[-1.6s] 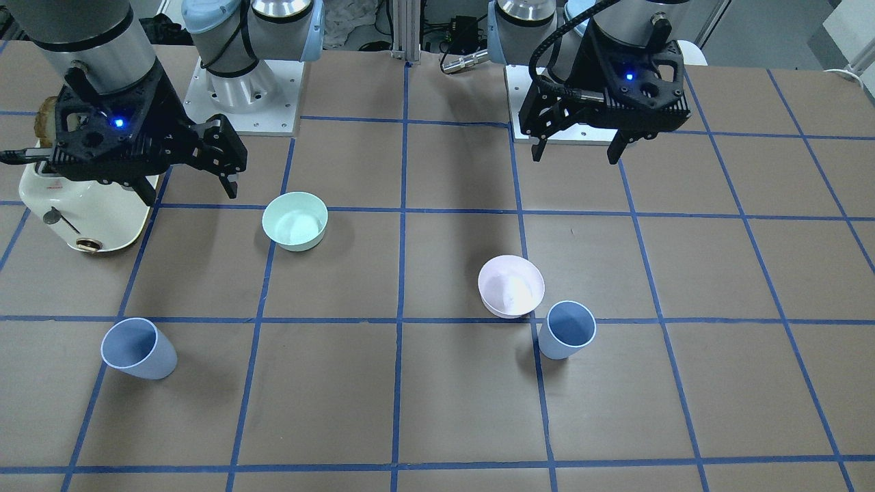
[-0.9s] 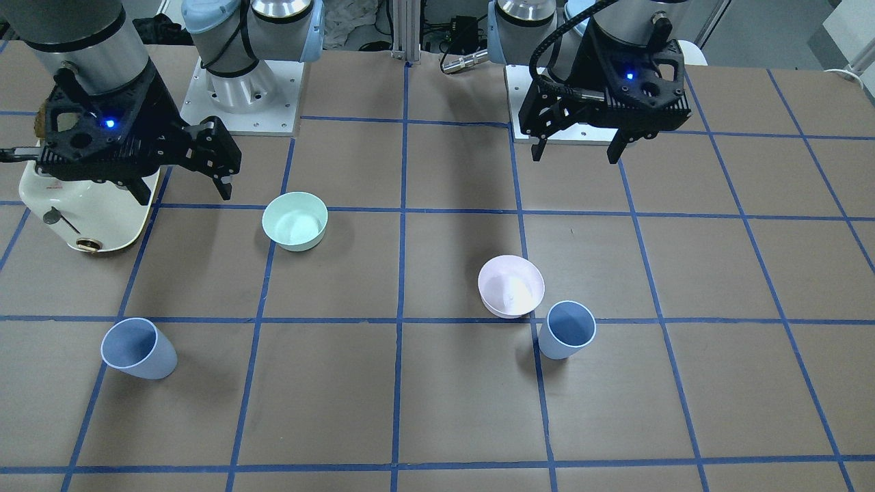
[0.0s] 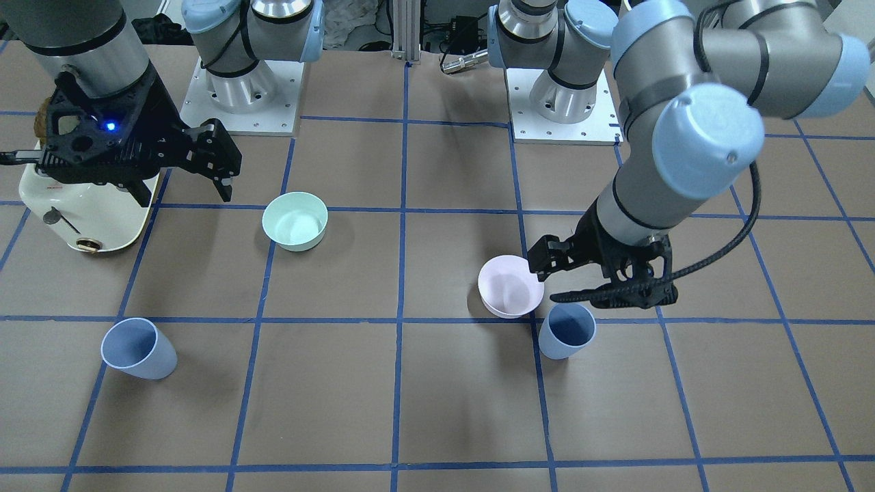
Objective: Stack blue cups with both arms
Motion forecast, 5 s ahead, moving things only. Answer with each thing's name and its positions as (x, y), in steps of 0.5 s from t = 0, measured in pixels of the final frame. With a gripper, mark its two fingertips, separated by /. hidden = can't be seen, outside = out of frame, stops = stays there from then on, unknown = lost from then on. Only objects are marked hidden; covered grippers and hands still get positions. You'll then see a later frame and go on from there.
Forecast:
blue cup: (566, 331) (561, 334) (556, 336) (543, 342) (471, 369) (404, 394) (400, 396) stops
robot's left gripper: (602, 267)/(543, 271) (576, 310)/(526, 313) (555, 324)/(534, 326) (522, 339)/(519, 339) (421, 378)/(418, 379) (386, 392)/(381, 393) (411, 382)/(359, 388) (449, 302)/(376, 294) (539, 180)/(467, 177) (566, 180)/(497, 175) (583, 197)/(515, 190)
robot's right gripper: (227, 198)/(153, 203) (227, 198)/(152, 203) (227, 198)/(152, 203) (227, 198)/(153, 203) (226, 198)/(151, 203) (224, 198)/(150, 203) (222, 197)/(148, 201) (184, 253)/(113, 255) (122, 305)/(55, 311) (130, 333)/(69, 338) (127, 344)/(84, 347)

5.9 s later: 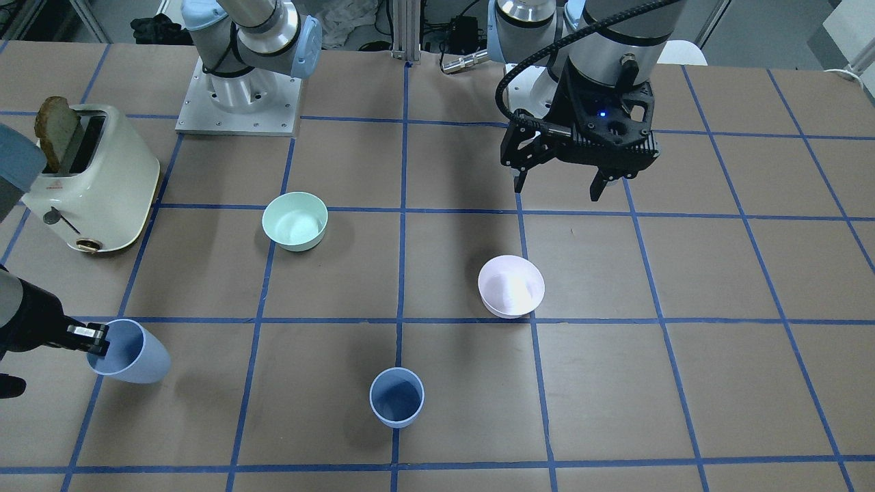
blue cup: (129, 351) (210, 359) (317, 374) (347, 377) (377, 381) (394, 383) stops
robot's right gripper: (105, 349)/(103, 349) (178, 355)/(175, 354) (313, 369)/(310, 369) (364, 369)/(361, 369) (368, 376)/(365, 376) (368, 380)/(365, 380) (367, 380)/(364, 380) (369, 381)/(365, 381) (366, 388)/(314, 388) (255, 330)/(179, 340) (231, 239)/(156, 247)

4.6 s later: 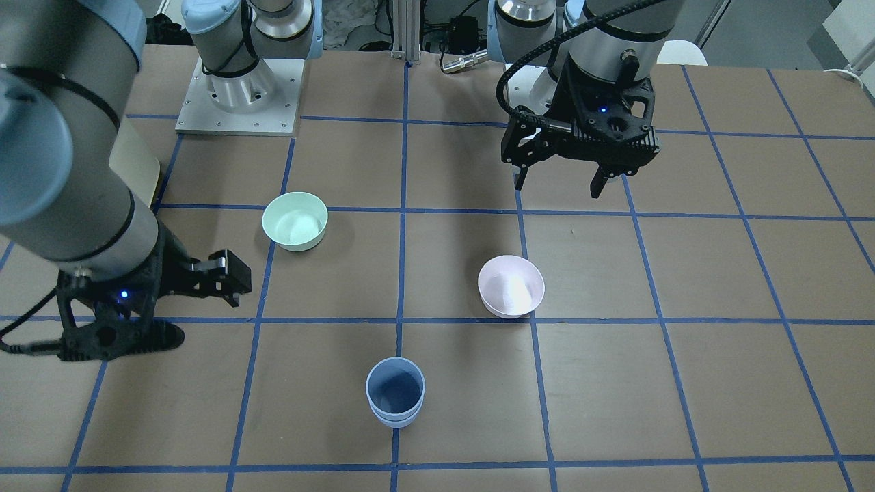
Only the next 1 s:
robot's right gripper: (238, 304)/(160, 314) (233, 223)/(158, 231) (231, 195)/(155, 201)

